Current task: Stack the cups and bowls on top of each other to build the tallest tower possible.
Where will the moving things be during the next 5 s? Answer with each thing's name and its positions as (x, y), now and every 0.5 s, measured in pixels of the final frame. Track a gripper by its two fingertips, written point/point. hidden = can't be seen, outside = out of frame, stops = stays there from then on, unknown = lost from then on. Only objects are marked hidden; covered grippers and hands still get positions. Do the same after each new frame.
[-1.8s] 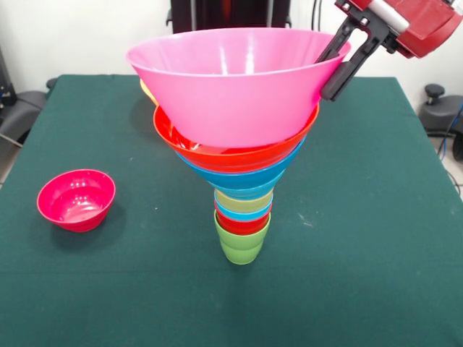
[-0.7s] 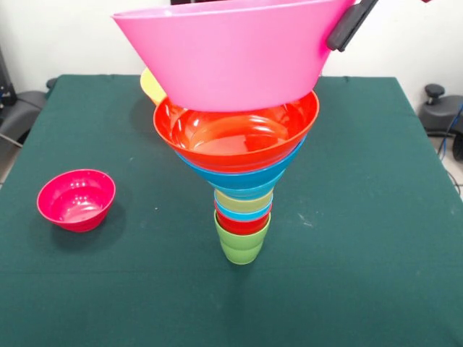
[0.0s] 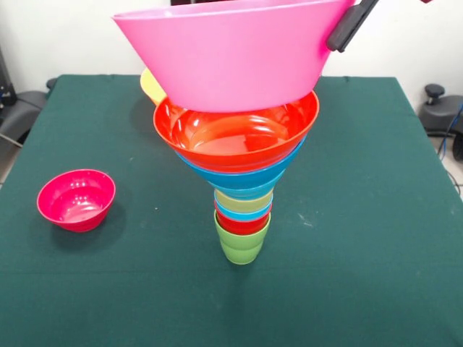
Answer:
large pink bowl: (234, 50) (228, 53) (225, 57) (224, 60) (224, 62) (227, 64) (237, 71) (239, 73) (237, 73) (231, 73) (227, 73)
gripper: (330, 42)/(330, 42) (316, 49)/(316, 49) (309, 56)/(309, 56) (308, 61)/(308, 61) (308, 63)/(308, 63) (310, 65)/(310, 65) (319, 72)/(319, 72) (322, 75)/(322, 75) (320, 75)/(320, 75) (308, 78)/(308, 78) (302, 80)/(302, 80)

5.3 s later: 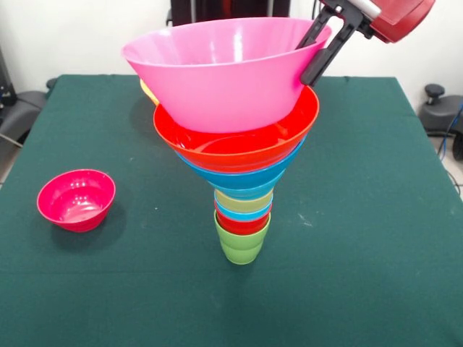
large pink bowl: (226, 73) (228, 74) (230, 78) (228, 85) (227, 89) (226, 90) (222, 94) stops
gripper: (302, 80)/(302, 80) (304, 81)/(304, 81) (306, 87)/(306, 87) (304, 98)/(304, 98) (302, 104)/(302, 104) (303, 106)/(303, 106) (304, 107)/(301, 104) (318, 117)/(285, 93) (318, 117)/(285, 93) (320, 115)/(287, 90) (330, 100)/(296, 74)

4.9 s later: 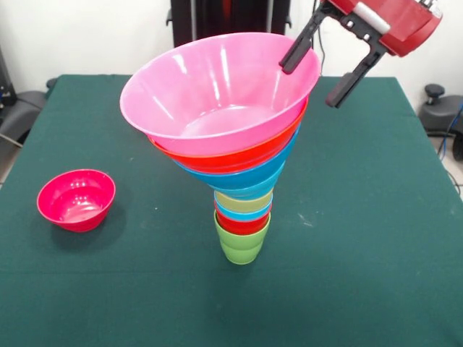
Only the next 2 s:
gripper: (330, 103)/(296, 78) (338, 59)/(301, 30) outside outside outside

